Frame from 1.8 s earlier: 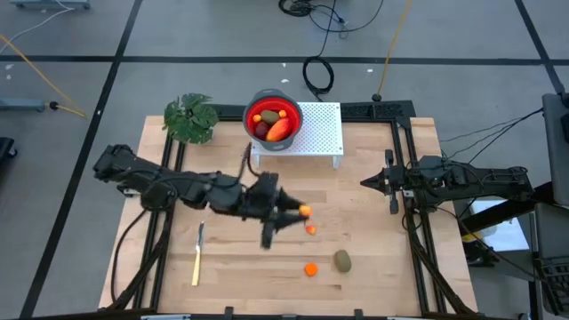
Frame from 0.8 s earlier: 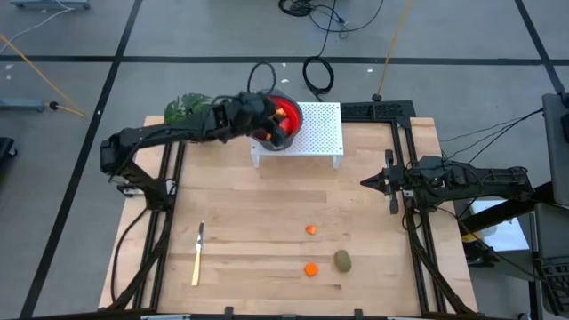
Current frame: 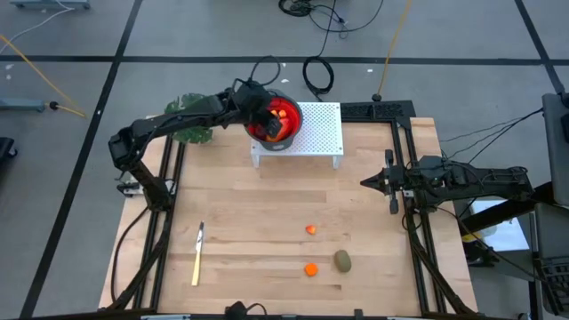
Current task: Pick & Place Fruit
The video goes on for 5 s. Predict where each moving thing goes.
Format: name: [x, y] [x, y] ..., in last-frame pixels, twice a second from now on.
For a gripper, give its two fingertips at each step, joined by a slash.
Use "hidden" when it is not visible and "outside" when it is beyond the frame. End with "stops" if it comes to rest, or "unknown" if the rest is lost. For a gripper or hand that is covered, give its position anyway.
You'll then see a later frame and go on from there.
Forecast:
robot's left gripper: [271, 113]/[276, 118] [269, 116]/[273, 121] [269, 116]/[273, 120] [269, 116]/[277, 123] [273, 108]/[282, 116] [275, 132]/[284, 141] [278, 150]/[285, 163] [277, 160]/[283, 175] [275, 161]/[281, 176] [263, 171]/[267, 186] [236, 178]/[239, 193]
robot's right gripper: [360, 183]/[360, 183] [360, 183]/[360, 183] [360, 183]/[360, 183] [360, 183]/[360, 183] [360, 183]/[360, 183] [360, 183]/[360, 183] [360, 183]/[360, 183] [360, 183]/[360, 183] [360, 183]/[360, 183] [349, 191]/[348, 190] [330, 210]/[330, 210]

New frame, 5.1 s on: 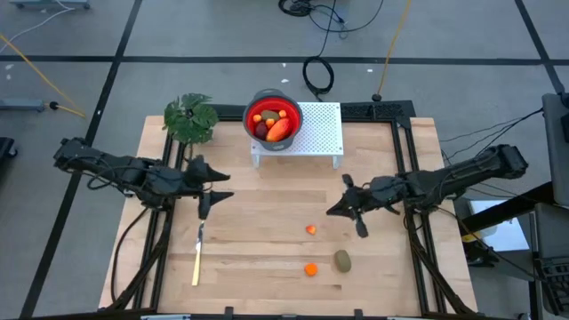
robot's left gripper: [232, 178]/[235, 193] [222, 180]/[223, 195] [216, 179]/[216, 194] stops
robot's right gripper: [326, 213]/[326, 213] [322, 233]/[322, 233] [329, 256]/[329, 256] [346, 266]/[346, 266] [350, 268]/[351, 267] [347, 271]/[355, 263] [339, 270]/[351, 262] [342, 272]/[356, 267] [338, 264]/[350, 260] stops

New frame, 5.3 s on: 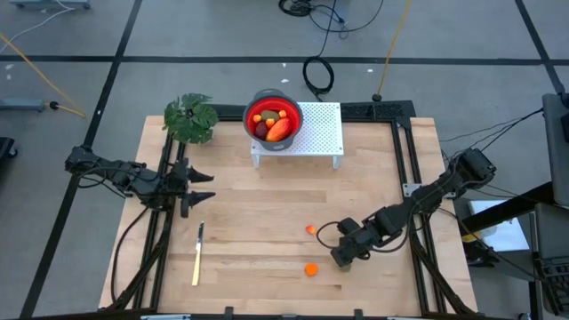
brown kiwi: [342, 261] [346, 260] [348, 258] [346, 258] [326, 248] [299, 212] [293, 172] [293, 146] [294, 130] stops
robot's left gripper: [216, 180]/[216, 194] [215, 178]/[217, 192] [215, 178]/[217, 192] [215, 178]/[217, 192] [215, 178]/[217, 192] [215, 178]/[217, 192] [216, 176]/[217, 189] [213, 166]/[212, 180] [217, 159]/[216, 172] [220, 148]/[223, 157] [243, 140]/[249, 154]
robot's right gripper: [339, 262]/[351, 255] [339, 262]/[350, 255] [340, 260]/[351, 252] [341, 259]/[350, 253] [316, 255]/[322, 250] [291, 209]/[292, 204] [291, 165]/[291, 158] [291, 140]/[292, 128] [290, 136]/[293, 121] [291, 134]/[294, 119] [292, 131]/[294, 117]

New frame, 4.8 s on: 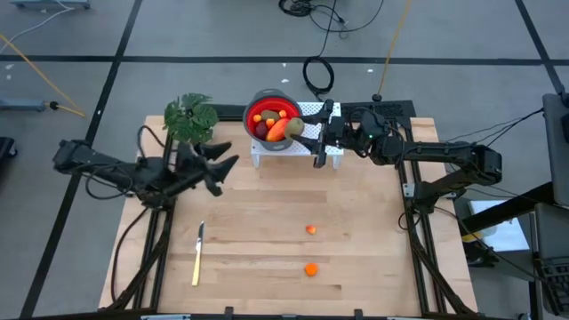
brown kiwi: [294, 128] [296, 126] [296, 129] [295, 133] [294, 137] [293, 139] [293, 140] [293, 142] [293, 143] [293, 143] [284, 125]
robot's left gripper: [232, 143]/[238, 155] [258, 135]/[265, 149] [285, 135]/[288, 149] [287, 132]/[290, 146] [291, 135]/[292, 149] [294, 139]/[294, 152] [294, 142]/[294, 152] [295, 146]/[294, 156] [295, 146]/[295, 155] [294, 144]/[295, 153] [282, 126]/[286, 133]
robot's right gripper: [291, 134]/[294, 119] [294, 129]/[296, 115] [295, 134]/[297, 119] [295, 137]/[296, 122] [292, 143]/[293, 128] [292, 144]/[292, 129] [293, 152]/[291, 134] [294, 150]/[292, 132] [293, 145]/[293, 127] [300, 140]/[300, 120] [308, 137]/[308, 118]

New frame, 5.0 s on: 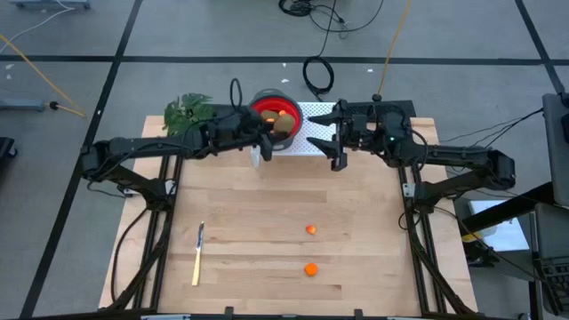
brown kiwi: [284, 125] [277, 114] [275, 112] [278, 108] [276, 110] [278, 111] stops
robot's left gripper: [282, 126]/[286, 133] [276, 116]/[281, 122] [269, 111]/[275, 117] [274, 111]/[280, 117] [271, 112]/[277, 118] [273, 113]/[280, 120] [273, 113]/[280, 120] [274, 112]/[284, 123] [258, 105]/[270, 116] [251, 129]/[258, 138] [247, 158]/[250, 165]
robot's right gripper: [308, 137]/[308, 118] [331, 143]/[333, 126] [343, 154]/[343, 139] [343, 154]/[343, 139] [343, 154]/[343, 139] [343, 153]/[343, 139] [343, 153]/[343, 139] [343, 153]/[343, 139] [344, 154]/[342, 141] [341, 170]/[339, 155] [329, 189]/[327, 173]

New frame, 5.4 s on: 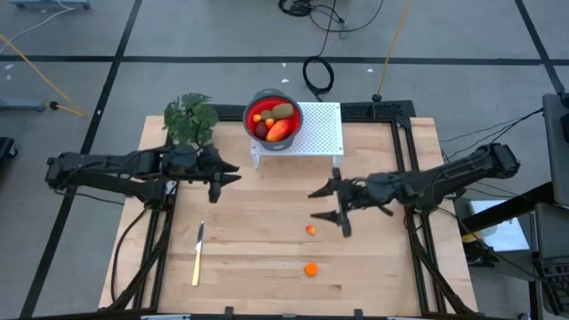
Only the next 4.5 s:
small red strawberry: [310, 229] [310, 229] [310, 229] [310, 229] [310, 229] hidden hidden hidden [293, 210] [284, 167]
robot's left gripper: [240, 170]/[242, 176] [235, 180]/[236, 187] [235, 183]/[235, 191] [230, 183]/[231, 189] [232, 185]/[232, 185] stops
robot's right gripper: [310, 215]/[308, 198] [302, 240]/[301, 225] [308, 241]/[307, 228] [310, 235]/[310, 222] [308, 236]/[308, 221] [309, 238]/[310, 222] [310, 237]/[311, 224] [306, 233]/[306, 226] [290, 214]/[291, 209] [282, 170]/[282, 163]

